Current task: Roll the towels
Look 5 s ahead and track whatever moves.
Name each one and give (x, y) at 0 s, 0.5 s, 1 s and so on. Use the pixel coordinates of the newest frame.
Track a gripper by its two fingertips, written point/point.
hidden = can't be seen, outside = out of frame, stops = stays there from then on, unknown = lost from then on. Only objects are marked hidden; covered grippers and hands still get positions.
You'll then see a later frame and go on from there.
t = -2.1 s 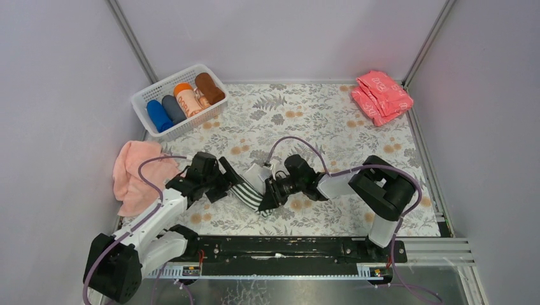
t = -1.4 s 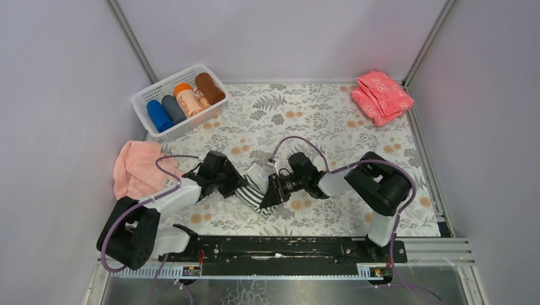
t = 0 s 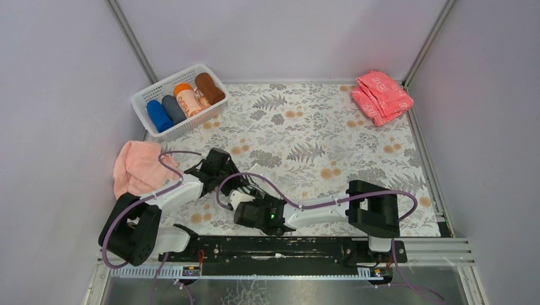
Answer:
green and white striped towel: (251, 190) (251, 190) (250, 192) (249, 197) (250, 197) (249, 195) (247, 193) stops
robot's left gripper: (241, 189)/(248, 185) (238, 189)/(247, 183) (227, 188)/(243, 177) (231, 194)/(244, 185) (237, 192)/(244, 187) (237, 191)/(244, 187) (237, 190)/(246, 185) (235, 188)/(249, 180) (228, 189)/(244, 176) (233, 202)/(246, 188) (242, 198)/(252, 188)
robot's right gripper: (261, 216)/(269, 200) (263, 212)/(268, 203) (259, 212)/(263, 208) (260, 213)/(263, 212) (261, 211)/(271, 204) (255, 216)/(269, 196) (260, 221)/(269, 203) (259, 216)/(265, 208) (250, 216)/(255, 211) (245, 217)/(251, 212) (246, 214)/(251, 213)

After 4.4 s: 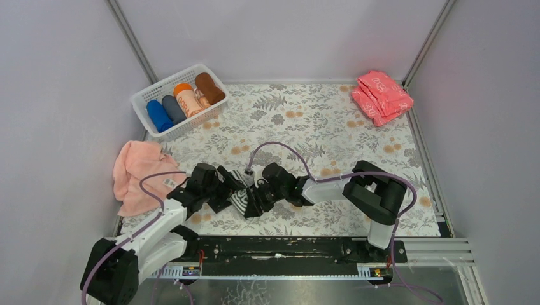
green and white striped towel: (240, 194) (243, 192) (241, 182) (234, 165) (199, 112) (184, 102) (178, 104) (172, 104) (169, 104) stops
robot's left gripper: (233, 202)/(246, 188) (241, 199)/(251, 188) (247, 193)/(253, 188) (231, 168)/(238, 162) (195, 111)/(201, 105) (177, 104)/(182, 98) (173, 106)/(178, 100) (161, 109)/(167, 104) (158, 109)/(166, 103) (155, 112)/(168, 102) (151, 116)/(167, 102)
robot's right gripper: (246, 217)/(251, 212) (246, 215)/(251, 213) (247, 212)/(254, 211) (273, 199)/(290, 190) (292, 197)/(310, 184) (290, 201)/(308, 188) stops

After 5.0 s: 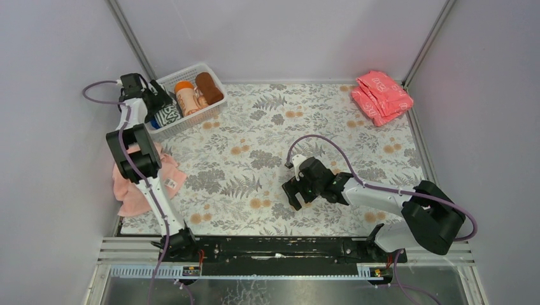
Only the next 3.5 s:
robot's left gripper: (151, 115)/(167, 102) (153, 115)/(165, 103) (159, 112)/(168, 104) (155, 117)/(170, 103) (155, 116)/(171, 102) (150, 113)/(166, 98) (169, 124)/(187, 108) (170, 135)/(193, 124)
robot's right gripper: (290, 202)/(307, 189) (289, 202)/(307, 188) (289, 202)/(307, 188) (289, 202)/(307, 188) (290, 202)/(307, 189) (290, 199)/(307, 185) (296, 186)/(317, 174) (329, 156)/(356, 155)

